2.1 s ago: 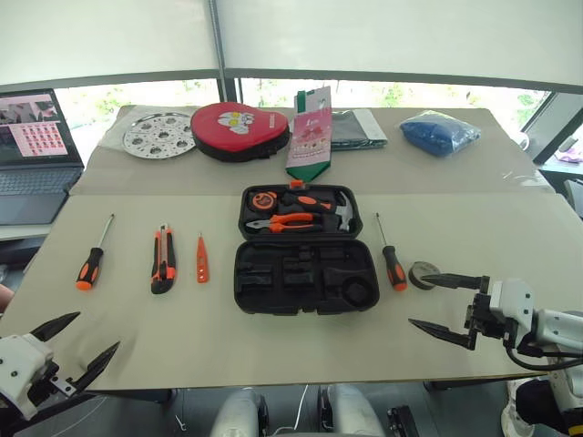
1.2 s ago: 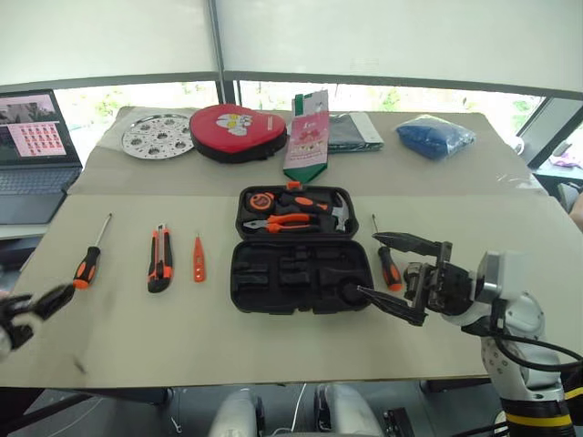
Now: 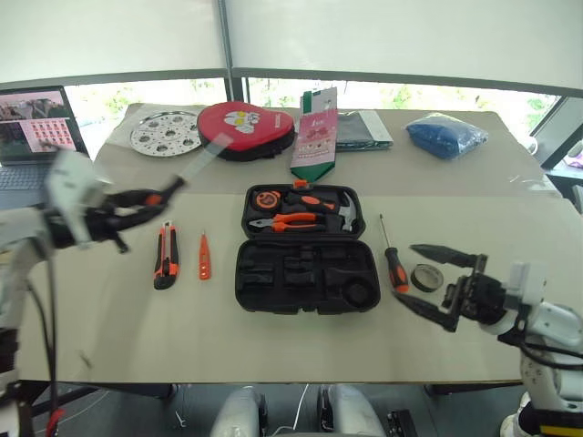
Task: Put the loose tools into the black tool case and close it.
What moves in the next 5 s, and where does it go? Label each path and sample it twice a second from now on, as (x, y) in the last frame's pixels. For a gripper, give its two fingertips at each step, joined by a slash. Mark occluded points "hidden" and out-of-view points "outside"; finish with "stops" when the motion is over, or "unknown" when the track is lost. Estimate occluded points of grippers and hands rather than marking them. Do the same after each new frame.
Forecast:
black and orange screwdriver: (179, 183) (281, 240) (286, 249) (289, 249) (295, 249) (299, 249) (297, 249) (297, 250) (295, 252) stops
left gripper: (162, 192)/(168, 206) (264, 237)/(260, 251) (277, 245)/(272, 256) (288, 245)/(284, 256) (290, 245)/(288, 250) (290, 248)/(288, 254) (295, 247)/(293, 253) (301, 243)/(299, 249) (292, 239)/(293, 251) (232, 219)/(246, 257) (201, 250)/(214, 296)
right gripper: (409, 247)/(392, 292) (416, 241)/(396, 282) (409, 243)/(389, 284) (407, 249)/(387, 290) (406, 249)/(385, 289) (401, 249)/(380, 289) (401, 252)/(380, 292) (401, 254)/(381, 293) (412, 255)/(390, 292) (457, 267)/(425, 292) (449, 263)/(418, 282)

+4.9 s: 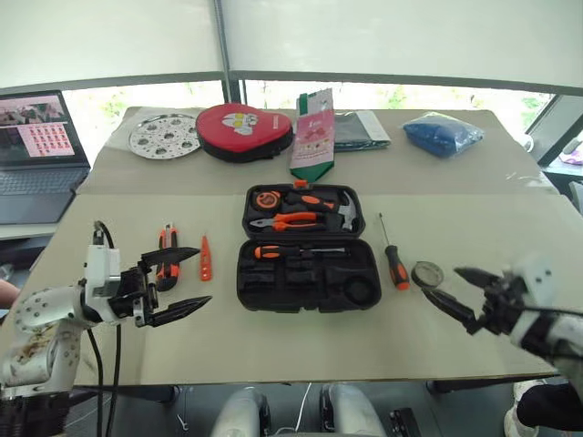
black and orange screwdriver: (394, 259) (397, 232) (399, 205) (328, 227) (328, 260) (328, 260) (325, 260) stops
orange voltage tester pen: (205, 259) (202, 260) (199, 262) (195, 264) (201, 261) stops
orange and black utility knife: (168, 259) (164, 260) (161, 261) (155, 263) (162, 261) stops
left gripper: (200, 250)/(213, 297) (202, 249)/(216, 295) (203, 247)/(219, 293) (201, 260)/(219, 305) (202, 269)/(218, 315) (200, 271)/(216, 317) (198, 270)/(214, 316) (206, 265)/(222, 309) (210, 263)/(227, 307) (147, 281)/(176, 309) (84, 298)/(124, 311)
right gripper: (454, 269)/(421, 289) (432, 238)/(409, 254) (410, 206)/(397, 219) (322, 220)/(320, 231) (326, 249)/(325, 260) (327, 230)/(327, 254) (323, 214)/(321, 236) (312, 245)/(312, 258) (307, 259)/(306, 266) (328, 249)/(321, 268) (348, 239)/(337, 270)

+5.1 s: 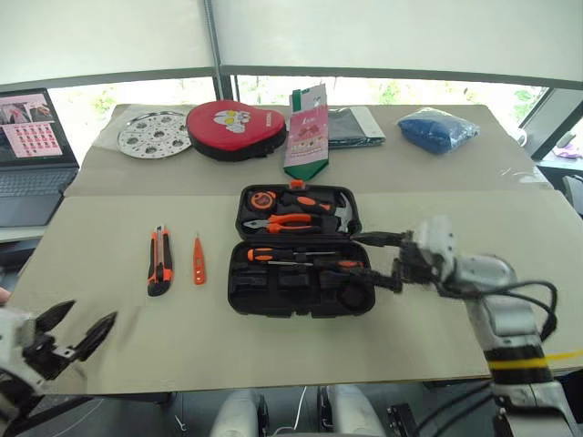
orange voltage tester pen: (199, 261) (202, 259) (198, 260) (199, 259) (202, 251) (237, 243) (276, 270) stops
left gripper: (76, 300)/(118, 311) (99, 294)/(142, 295) (178, 246)/(217, 249) (187, 247)/(218, 249) (200, 240)/(211, 246) (240, 232)/(245, 242) (277, 263)/(274, 276) (281, 264)/(279, 276) (294, 261)/(291, 268) (281, 262)/(279, 267) (247, 278)/(254, 283)
right gripper: (351, 238)/(339, 270) (384, 233)/(374, 276) (371, 214)/(364, 266) (372, 214)/(363, 265) (382, 216)/(371, 267) (396, 235)/(385, 281) (397, 254)/(389, 300) (384, 243)/(377, 292) (378, 245)/(371, 293) stops

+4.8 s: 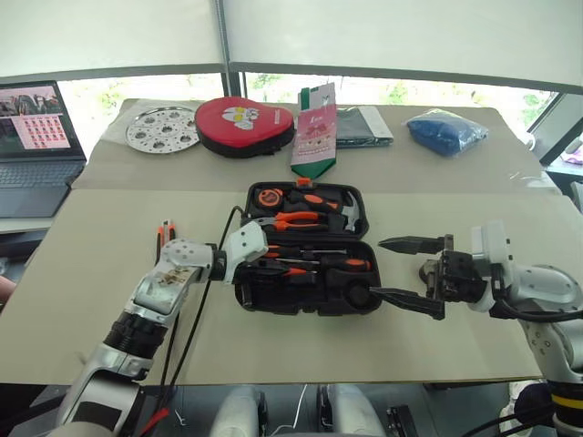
orange and black utility knife: (166, 256) (169, 255) (173, 254) (167, 257) (170, 255) (213, 233) (289, 281) (295, 288) (298, 292) stops
left gripper: (290, 267)/(288, 272) (182, 295)/(204, 300) (74, 324)/(120, 329) (133, 252)/(172, 252) (162, 250)/(188, 251) (212, 223)/(226, 239) (284, 273)/(282, 294) (292, 281)/(290, 300) (299, 286)/(298, 302) (300, 283)/(299, 291) (300, 287)/(299, 292)
right gripper: (377, 244)/(369, 289) (376, 248)/(367, 297) (374, 253)/(365, 306) (358, 234)/(352, 289) (355, 230)/(350, 285) (377, 235)/(370, 288) (396, 267)/(390, 316) (398, 270)/(391, 321) (392, 264)/(384, 314) (389, 262)/(381, 310) (390, 261)/(381, 309)

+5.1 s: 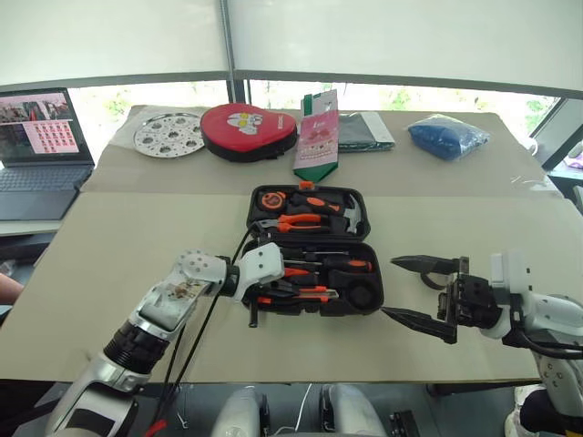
black and orange screwdriver: (296, 252) (294, 253) (294, 254) (295, 254) (293, 254) (296, 254) (297, 254) (294, 254) (293, 256) (294, 279) (294, 283)
black and orange screwdriver: (332, 265) (330, 265) (329, 266) (331, 266) (329, 266) (332, 266) (332, 265) (330, 266) (330, 267) (333, 293) (332, 297)
orange voltage tester pen: (279, 271) (277, 272) (276, 272) (278, 272) (276, 273) (278, 273) (279, 273) (277, 273) (276, 276) (276, 302) (276, 306)
orange and black utility knife: (297, 295) (294, 296) (293, 296) (295, 297) (293, 297) (296, 297) (297, 297) (294, 297) (294, 300) (294, 330) (294, 334)
roll of black tape: (436, 276) (434, 275) (433, 274) (434, 276) (424, 274) (373, 280) (363, 294) (361, 295) (362, 298) (368, 328) (368, 332)
black tool case: (310, 253) (308, 254) (308, 254) (309, 254) (307, 254) (309, 254) (310, 254) (308, 254) (308, 256) (310, 281) (310, 284)
left gripper: (301, 289)/(299, 294) (260, 261)/(266, 291) (225, 255)/(231, 300) (238, 266)/(240, 315) (246, 264)/(246, 317) (227, 272)/(232, 320) (219, 272)/(227, 314) (220, 234)/(227, 247) (243, 240)/(244, 244) (246, 265)/(246, 271) (209, 257)/(222, 270)
right gripper: (390, 260)/(381, 309) (453, 269)/(430, 306) (486, 283)/(457, 311) (435, 268)/(419, 297) (421, 275)/(413, 284) (369, 283)/(365, 294) (361, 287)/(362, 303) (387, 253)/(383, 270) (368, 245)/(368, 250) (366, 266)/(366, 272) (403, 247)/(391, 268)

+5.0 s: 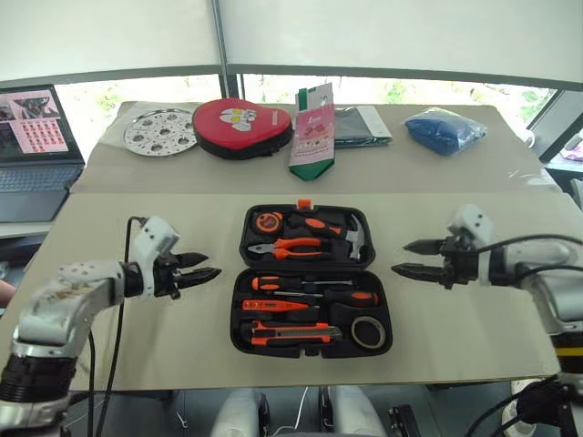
orange and black utility knife: (294, 334) (296, 337) (297, 333) (291, 327) (285, 326) hidden hidden hidden hidden hidden hidden
roll of black tape: (368, 332) (371, 336) (371, 333) (364, 327) (357, 326) hidden hidden hidden hidden hidden hidden
black tool case: (310, 284) (312, 286) (313, 284) (308, 268) (306, 277) (313, 310) (313, 309) (305, 292) (301, 271) stops
left gripper: (209, 257)/(222, 270) (242, 234)/(244, 241) (254, 239)/(256, 247) (243, 232)/(246, 238) (224, 248)/(228, 261) (217, 271)/(223, 289) (231, 257)/(232, 262) (234, 272)/(234, 278) (251, 267)/(252, 272) (295, 252)/(295, 257) (303, 249)/(304, 254)
right gripper: (403, 247)/(391, 268) (367, 240)/(363, 248) (367, 245)/(363, 252) (371, 237)/(369, 244) (380, 251)/(378, 263) (395, 308)/(391, 324) (381, 347)/(380, 353) (346, 320)/(345, 326) (348, 290)/(347, 295) (356, 305)/(355, 309) (348, 308)/(347, 312)

